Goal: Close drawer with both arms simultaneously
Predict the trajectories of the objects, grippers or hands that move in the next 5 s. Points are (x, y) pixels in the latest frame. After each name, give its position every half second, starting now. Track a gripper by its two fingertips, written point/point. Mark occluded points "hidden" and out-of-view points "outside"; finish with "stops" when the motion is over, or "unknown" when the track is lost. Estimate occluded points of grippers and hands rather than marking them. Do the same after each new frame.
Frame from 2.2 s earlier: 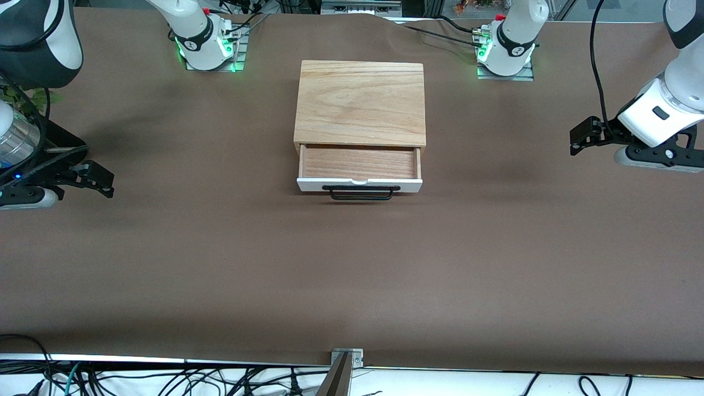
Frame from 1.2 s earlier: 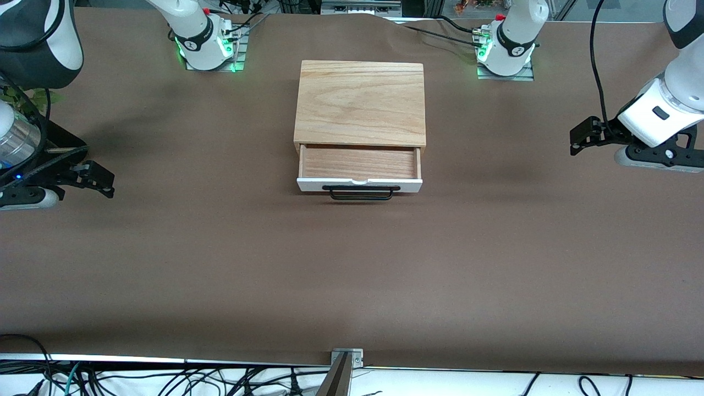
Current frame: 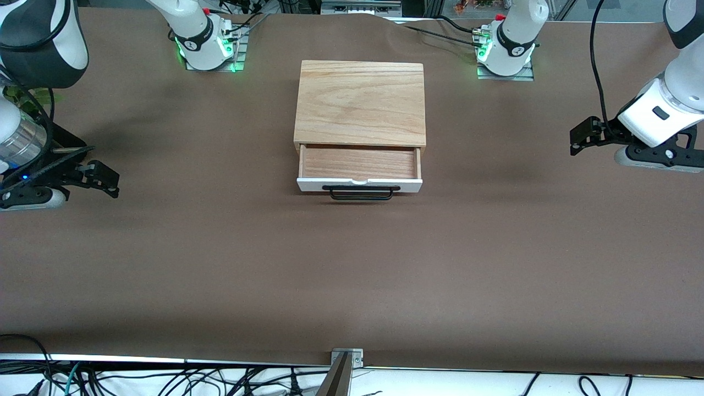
robot's left gripper: (571, 153)/(615, 158) (571, 153)/(615, 158) (571, 153)/(615, 158) (567, 153)/(611, 158) (506, 162)/(544, 173) (440, 189)/(472, 202) (395, 193)/(424, 207) (379, 193)/(406, 206) (374, 191)/(400, 203) stops
robot's right gripper: (70, 197)/(115, 194) (72, 197)/(117, 195) (99, 198)/(141, 193) (184, 208)/(218, 199) (247, 222)/(278, 212) (279, 238)/(309, 228) (299, 238)/(327, 228) (311, 222)/(337, 211) (308, 210)/(334, 200) (311, 205)/(337, 195) (311, 200)/(337, 189)

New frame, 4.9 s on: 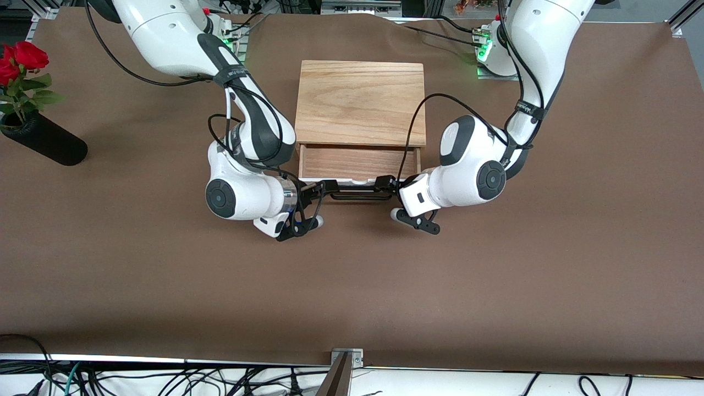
white-front wooden drawer with black handle: (360, 169) (360, 167) (360, 165) (360, 159) (360, 153) stops
robot's left gripper: (373, 188)/(399, 199) (374, 187)/(399, 199) (373, 181)/(399, 193) (374, 171)/(399, 183) (376, 159)/(400, 170) (379, 152)/(403, 164) (382, 156)/(407, 167) (417, 170)/(445, 183) (475, 182)/(509, 196) (539, 183)/(582, 194) (572, 158)/(620, 164)
robot's right gripper: (311, 200)/(337, 189) (314, 198)/(340, 187) (317, 192)/(342, 181) (321, 182)/(346, 170) (325, 170)/(349, 156) (326, 162)/(350, 148) (327, 162)/(351, 148) (325, 186)/(350, 172) (274, 224)/(302, 209) (204, 251)/(233, 232) (94, 242)/(132, 228)

